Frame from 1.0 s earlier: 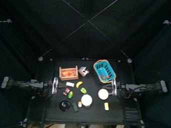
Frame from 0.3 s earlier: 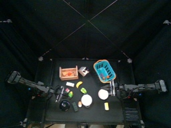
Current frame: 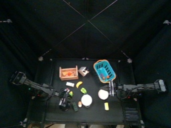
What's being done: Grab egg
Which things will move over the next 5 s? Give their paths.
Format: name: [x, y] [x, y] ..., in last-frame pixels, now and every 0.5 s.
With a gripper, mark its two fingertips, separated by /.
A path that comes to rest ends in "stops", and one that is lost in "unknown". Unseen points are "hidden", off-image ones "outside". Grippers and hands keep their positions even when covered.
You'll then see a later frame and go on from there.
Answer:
robot's left gripper: [73, 99]/[71, 104] [77, 100]/[75, 107] [80, 100]/[77, 107] [81, 101]/[79, 107] [82, 101]/[80, 107] [82, 99]/[80, 105] [82, 98]/[80, 104] [82, 98]/[79, 104] stops
robot's right gripper: [102, 89]/[102, 89] [101, 89]/[101, 89] [101, 90]/[101, 90] [101, 91]/[101, 91] [98, 98]/[98, 98] stops

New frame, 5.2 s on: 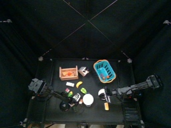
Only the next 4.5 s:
orange and white toy egg: [81, 101] [81, 101] [81, 100] [81, 100] [81, 100] [81, 100] [81, 100] [81, 100] [79, 99] [76, 99]
dark green toy car: [75, 108] [75, 112] stops
robot's left gripper: [82, 99]/[78, 103] [80, 102]/[77, 107] [80, 101]/[79, 107] [80, 99]/[80, 105] [81, 96]/[81, 102] [82, 97]/[82, 103] [82, 97]/[82, 103] [82, 97]/[82, 103] [81, 96]/[81, 101] [83, 95]/[82, 100]

